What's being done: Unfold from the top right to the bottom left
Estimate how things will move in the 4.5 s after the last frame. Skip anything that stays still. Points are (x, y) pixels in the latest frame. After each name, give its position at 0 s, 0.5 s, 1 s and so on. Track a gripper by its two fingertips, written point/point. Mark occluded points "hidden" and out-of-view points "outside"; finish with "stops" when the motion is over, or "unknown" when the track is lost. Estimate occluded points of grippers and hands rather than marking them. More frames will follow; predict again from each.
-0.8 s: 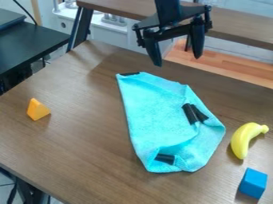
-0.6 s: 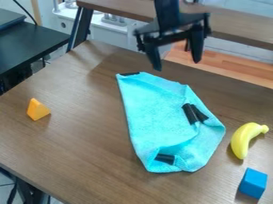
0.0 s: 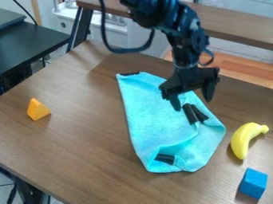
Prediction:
turquoise cloth: (168, 122) (168, 122) (168, 122) (168, 122) (169, 122) (169, 124) (169, 126) (153, 125) (145, 124) (145, 124)
black robot gripper: (178, 111)/(209, 102) (177, 114)/(206, 106) (175, 118)/(202, 112) (176, 122)/(195, 119) (173, 120)/(180, 120) (151, 117)/(157, 117) (129, 114)/(134, 113) (97, 110)/(102, 110) (79, 115)/(85, 114) (80, 114)/(85, 113)

